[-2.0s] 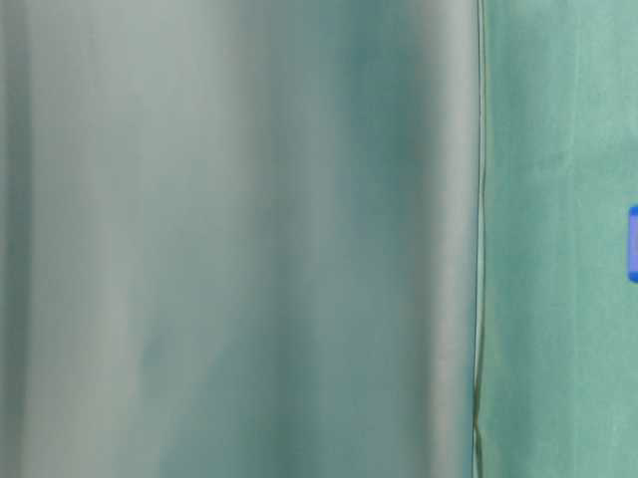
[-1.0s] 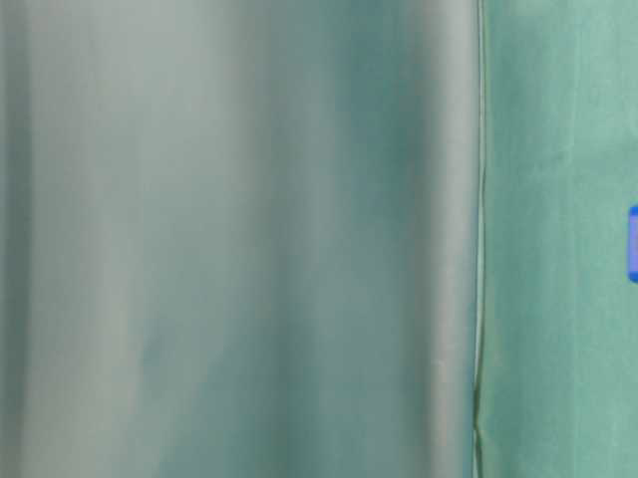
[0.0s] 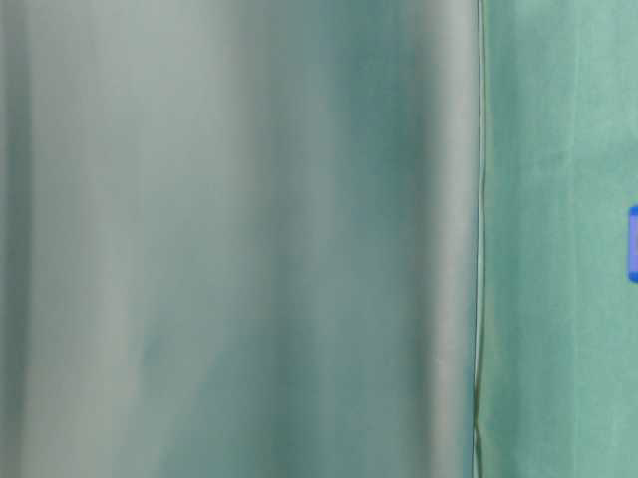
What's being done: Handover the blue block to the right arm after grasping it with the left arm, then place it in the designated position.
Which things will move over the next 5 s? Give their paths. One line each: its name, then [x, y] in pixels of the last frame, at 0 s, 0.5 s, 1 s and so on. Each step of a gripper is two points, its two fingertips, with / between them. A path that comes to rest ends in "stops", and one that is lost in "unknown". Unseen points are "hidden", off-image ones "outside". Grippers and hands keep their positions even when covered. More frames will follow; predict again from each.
left gripper: outside outside outside [182, 247]/[207, 248] [256, 259]/[254, 256] [260, 262]/[258, 259] [260, 262]/[258, 259] [277, 264]/[273, 259] [363, 271]/[349, 261] [575, 259]/[524, 253] [607, 255]/[581, 245]

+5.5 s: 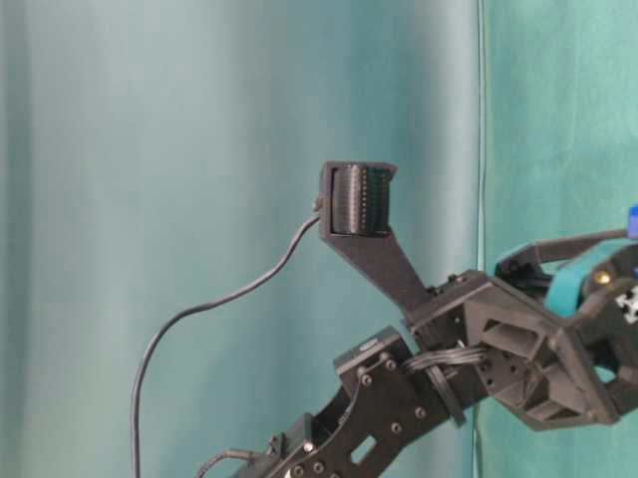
blue block: [635, 244] [634, 245] [572, 255] [375, 274] [196, 290] [149, 297] [140, 299] [140, 299] [140, 299] [142, 296] [127, 299]
left gripper: [636, 251]/[636, 237] [636, 251]/[636, 240] [604, 250]/[594, 248] [418, 258]/[407, 262] [229, 273]/[230, 275] [177, 280]/[191, 280] [166, 281]/[183, 281] [166, 281]/[183, 281] [166, 281]/[183, 281] [169, 277]/[187, 278] [147, 276]/[170, 277]

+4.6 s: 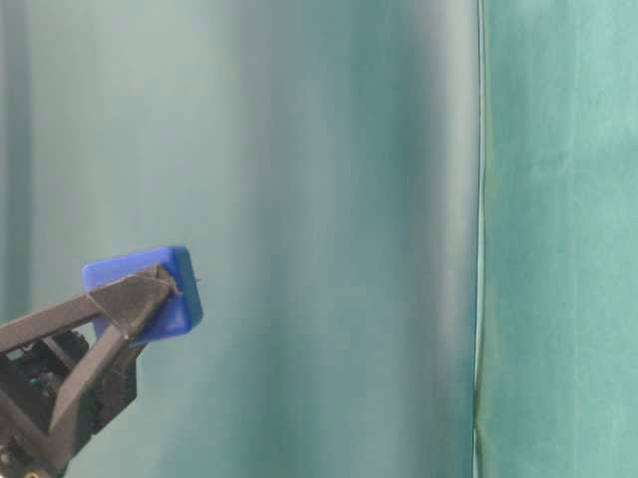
blue block: [143, 296] [123, 299] [104, 303] stops
left gripper: [169, 276]/[187, 277] [141, 276]/[166, 277] [113, 277]/[144, 277] [108, 277]/[140, 277] [108, 277]/[140, 277] [108, 277]/[140, 277] [108, 277]/[140, 277] [108, 277]/[140, 277] [109, 277]/[141, 277] [111, 277]/[143, 277] [113, 279]/[145, 279]
right gripper: outside outside outside outside outside outside outside outside outside [35, 133]/[161, 101] [31, 281]/[160, 248]

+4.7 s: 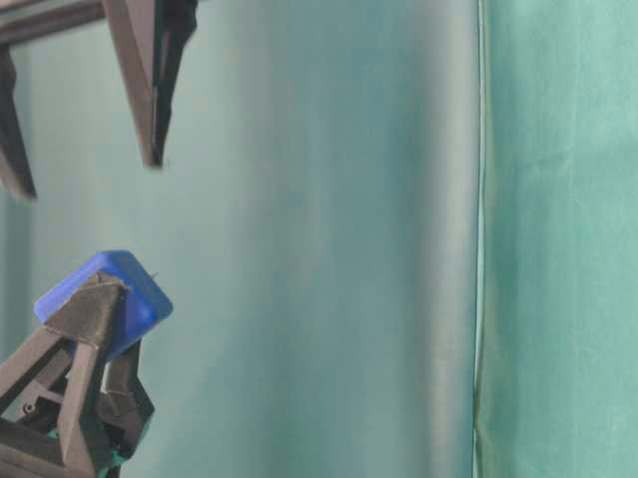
blue block: [103, 306] [105, 307] [93, 309] [97, 309] [96, 294] [95, 279] [85, 199] [88, 157] [101, 153] [107, 149] [104, 146]
left gripper: [112, 278]/[144, 278] [115, 280]/[146, 280] [110, 283]/[138, 281] [117, 281]/[143, 280] [111, 294]/[141, 288] [105, 307]/[140, 296] [95, 337]/[133, 320] [91, 351]/[130, 331] stops
right gripper: [27, 197]/[153, 165] [34, 338]/[164, 305] [30, 362]/[161, 333] [57, 356]/[163, 331] [57, 340]/[162, 315] [58, 324]/[161, 300] [55, 249]/[150, 225] [68, 206]/[138, 191] [94, 195]/[126, 196] [106, 187]/[118, 198] [101, 186]/[114, 197]

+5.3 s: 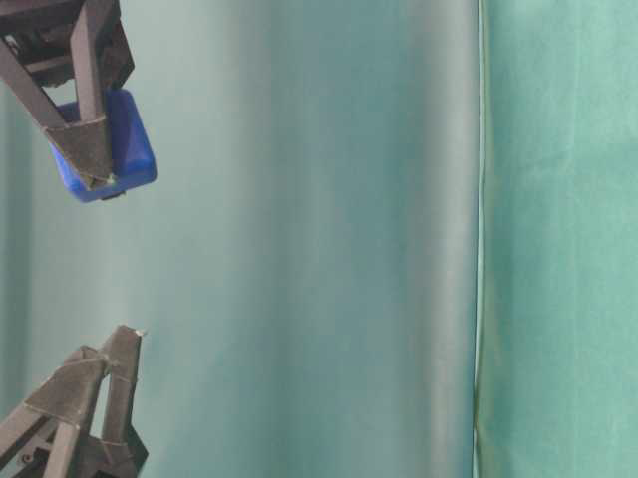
blue block: [103, 145] [105, 144] [141, 126] [204, 103] [300, 133] [459, 197] [587, 262] [628, 283] [626, 289] hidden hidden
right gripper: [100, 185]/[113, 196] [102, 184]/[116, 195] [143, 166]/[154, 176] [216, 142]/[219, 151] [325, 170]/[317, 176] [492, 231]/[476, 232] [614, 294]/[599, 291] [636, 318]/[636, 313] [636, 326]/[636, 318] [636, 321]/[633, 315] [590, 304]/[581, 302]

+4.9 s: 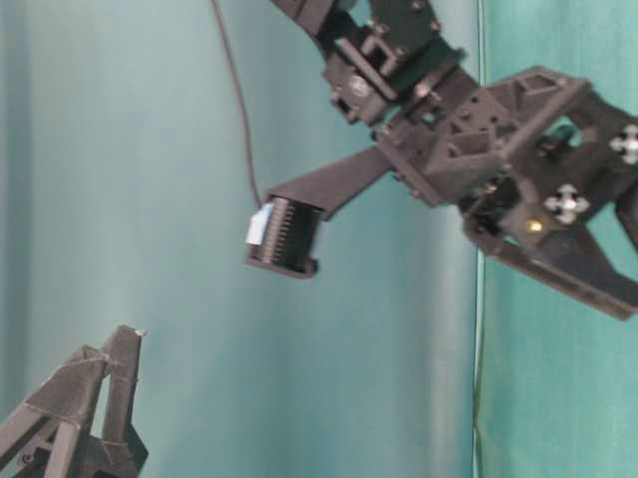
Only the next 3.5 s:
right gripper: [636, 314]/[628, 312] [424, 270]/[418, 267] [207, 212]/[218, 204] [141, 170]/[162, 173] [114, 153]/[139, 160] stops

